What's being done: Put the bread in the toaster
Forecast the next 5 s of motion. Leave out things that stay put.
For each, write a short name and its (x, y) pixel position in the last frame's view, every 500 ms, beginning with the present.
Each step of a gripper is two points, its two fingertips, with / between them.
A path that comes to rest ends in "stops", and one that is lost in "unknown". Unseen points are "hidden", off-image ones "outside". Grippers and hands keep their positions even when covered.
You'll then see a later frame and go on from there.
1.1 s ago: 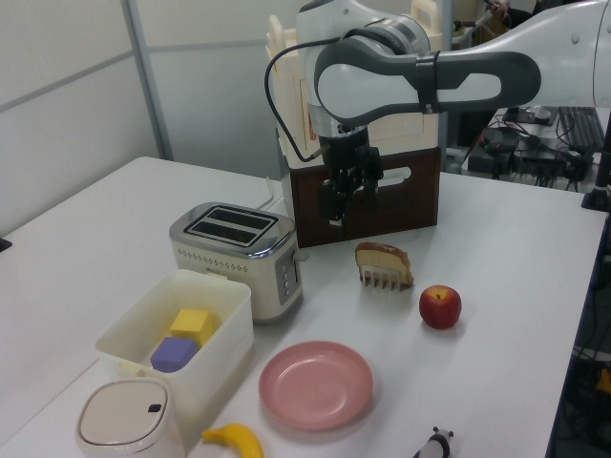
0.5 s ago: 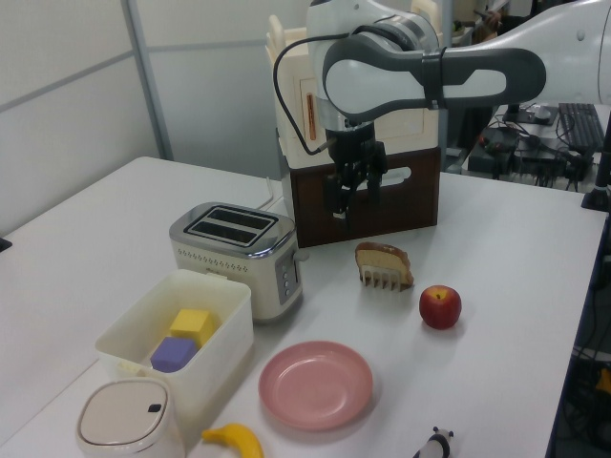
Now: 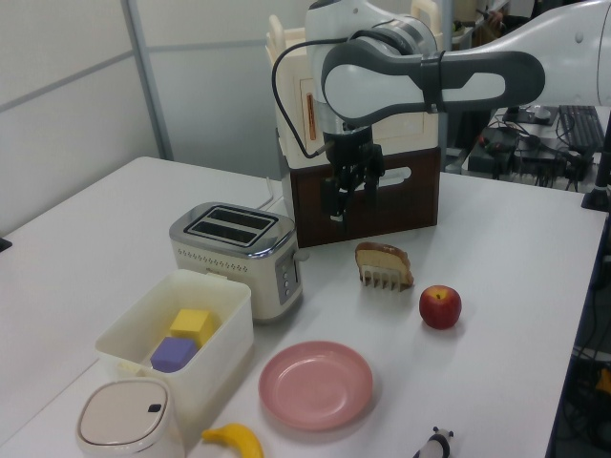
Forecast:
slice of bread: (384, 265) (384, 265) (384, 265) (384, 265) (384, 265) (384, 265) (384, 264) (380, 255) (353, 215) (292, 163) (244, 173)
gripper: (371, 204)/(343, 230) (370, 206)/(343, 232) (367, 209)/(340, 235) (367, 212)/(343, 239) (371, 219)/(351, 250) (376, 236)/(360, 267) (378, 243)/(367, 268) (377, 241)/(375, 245) (354, 197)/(352, 201) (297, 142)/(293, 145) (252, 158)/(248, 160)

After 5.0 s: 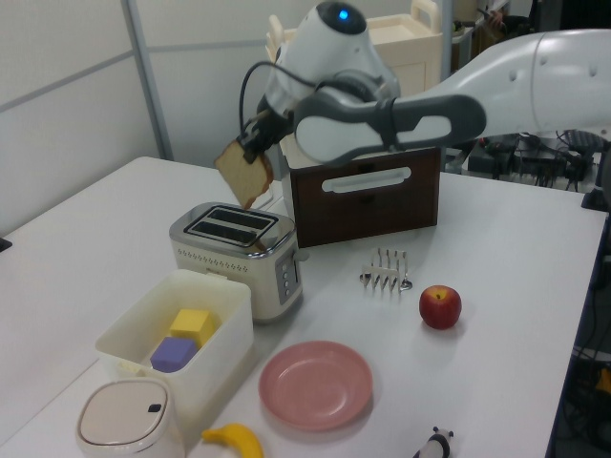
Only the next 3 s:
slice of bread: (244, 173) (239, 194) (250, 197) (250, 203) (237, 218) (233, 221) (233, 221)
gripper: (253, 157)/(248, 159) (243, 177)/(239, 180) (261, 181)/(257, 184) (261, 186)/(253, 192) (275, 179)/(242, 197) (314, 200)/(280, 222) (370, 209)/(339, 238)

